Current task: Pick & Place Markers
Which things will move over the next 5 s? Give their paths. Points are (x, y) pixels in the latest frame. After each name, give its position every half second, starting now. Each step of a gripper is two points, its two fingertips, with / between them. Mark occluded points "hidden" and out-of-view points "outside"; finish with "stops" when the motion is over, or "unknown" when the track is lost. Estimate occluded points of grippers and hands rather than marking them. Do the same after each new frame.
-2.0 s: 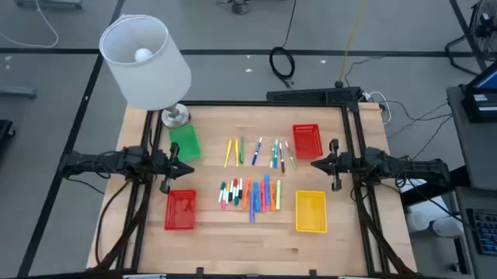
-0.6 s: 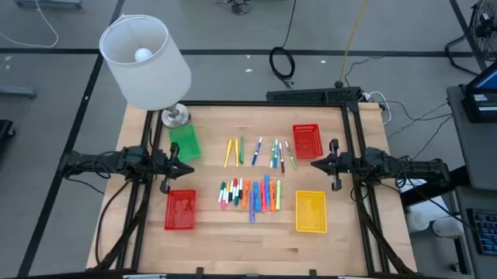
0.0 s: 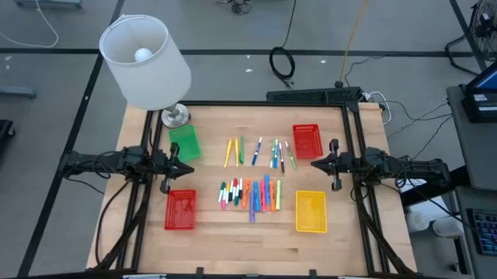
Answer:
robot's right gripper: (308, 166)/(308, 166) (308, 166)/(308, 166) (310, 163)/(310, 163) (311, 161)/(311, 161) (299, 162)/(299, 153) (276, 177)/(280, 168) (289, 169)/(296, 162) (289, 167)/(295, 160) (291, 168)/(297, 162) (289, 164)/(295, 158) (288, 163)/(295, 157)

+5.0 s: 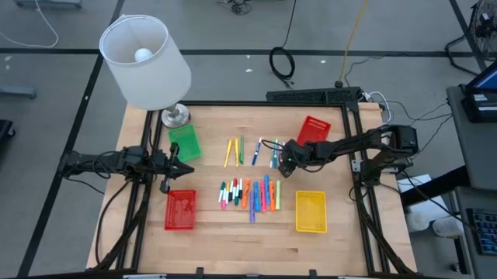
white marker with olive green cap: hidden hidden hidden (284, 157) (286, 155) (284, 150) (273, 143) (265, 140) (264, 140) (263, 146) (262, 151)
white marker with light blue cap: (276, 154) (276, 154) (272, 155) (264, 157) (260, 159) stops
light green and white marker: (273, 153) (273, 153) (268, 154) (258, 157) (255, 160) stops
white marker with dark blue cap: (257, 151) (257, 151) (255, 151) (250, 150) (245, 150) stops
robot's left gripper: (195, 170)/(194, 172) (195, 170)/(194, 172) (195, 170)/(194, 172) (195, 170)/(194, 172) (195, 170)/(194, 172) (195, 170)/(194, 172) (195, 170)/(194, 172) (192, 167)/(192, 168) (192, 154)/(192, 156) (206, 144)/(208, 154) (242, 138)/(245, 153)
robot's right gripper: (288, 163)/(295, 157) (291, 164)/(297, 159) (294, 162)/(295, 161) (293, 164)/(294, 163) (291, 158)/(291, 157) (286, 153)/(286, 153) (272, 142)/(272, 141) (264, 142)/(264, 141) (263, 141)/(263, 140) (261, 147)/(261, 146) (260, 151)/(260, 149)

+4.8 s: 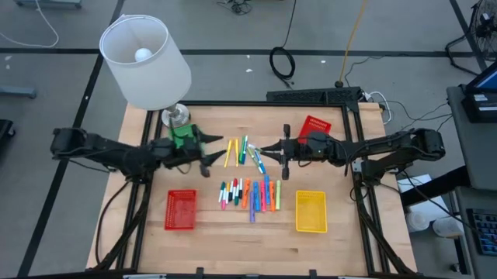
white marker with olive green cap: (262, 151) (262, 151) (262, 150) (262, 150) (261, 148) (236, 142) hidden hidden hidden hidden hidden
robot's left gripper: (226, 137)/(229, 151) (250, 137)/(253, 152) (264, 140)/(266, 155) (264, 141)/(265, 154) (265, 147)/(265, 149) (245, 135)/(246, 137) (195, 140)/(196, 141) (183, 140)/(185, 140) (183, 141)/(185, 141) (184, 147)/(187, 149) (182, 148)/(188, 150)
robot's right gripper: (260, 152)/(260, 150) (260, 151)/(260, 149) (260, 151)/(260, 149) (260, 150)/(260, 149) (260, 153)/(260, 150) (264, 153)/(267, 141) (284, 136)/(291, 126) stops

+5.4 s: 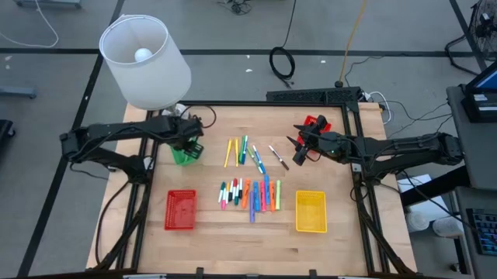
white marker with brown cap: (279, 157) (279, 157) (279, 157) hidden hidden hidden hidden hidden hidden (265, 151) (257, 152)
robot's left gripper: (181, 144)/(189, 149) (227, 135)/(229, 145) (235, 140)/(236, 150) stops
robot's right gripper: (287, 137)/(294, 127) (285, 142)/(290, 133) (275, 158)/(280, 149) (275, 161)/(280, 153) (276, 163)/(281, 155) (279, 163)/(281, 159) (280, 161)/(281, 161) (279, 158)/(279, 157) (276, 149)/(277, 148) (264, 152)/(264, 151) (253, 152)/(253, 151)

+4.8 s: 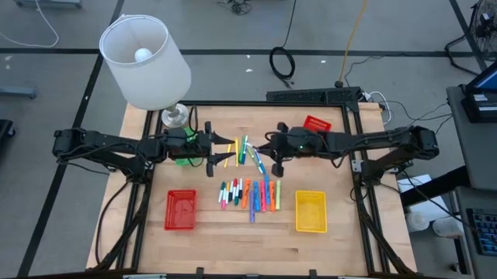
white marker with brown cap: (260, 150) (253, 155) (253, 155) (253, 155) (253, 156) (253, 156) (249, 154) (231, 146) (212, 147) (192, 148) (181, 149)
robot's left gripper: (235, 142)/(236, 153) (237, 145)/(237, 156) (239, 147)/(238, 158) (252, 151)/(251, 162) (253, 151)/(252, 162) (253, 151)/(253, 159) (253, 155)/(253, 157) (225, 137)/(226, 139) (190, 137)/(191, 138) (184, 138)/(185, 139) (184, 142)/(189, 145)
robot's right gripper: (257, 151)/(258, 150) (249, 156)/(249, 155) (248, 155)/(248, 154) (248, 156)/(248, 155) (248, 156)/(248, 155) (248, 158)/(248, 157) (250, 161)/(251, 156) (277, 157)/(281, 147) (285, 152)/(289, 142) stops

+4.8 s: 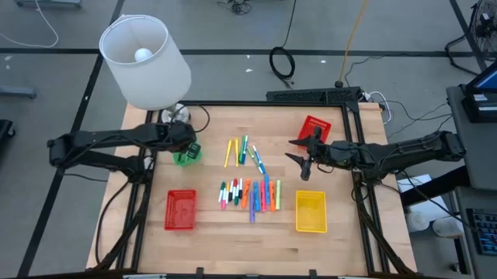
white marker with light blue cap: (260, 159) (260, 159) (260, 159) (260, 159) (260, 159) (260, 159) hidden hidden hidden (262, 146) (265, 153)
robot's left gripper: (184, 143)/(188, 144) (193, 136)/(199, 141) (224, 149)/(225, 159) (223, 152)/(222, 162) (224, 156)/(223, 166) (224, 155)/(223, 165) (224, 155)/(223, 165) (224, 155)/(223, 165) (224, 155)/(223, 165) (224, 155)/(223, 165) (224, 151)/(223, 161)
robot's right gripper: (285, 153)/(289, 143) (285, 153)/(289, 143) (276, 157)/(279, 148) (258, 154)/(263, 146) (256, 158)/(261, 151) (260, 159)/(265, 152) (266, 163)/(272, 156) (269, 161)/(271, 159) (272, 161)/(272, 160) (267, 152)/(268, 151) (264, 153)/(264, 152)

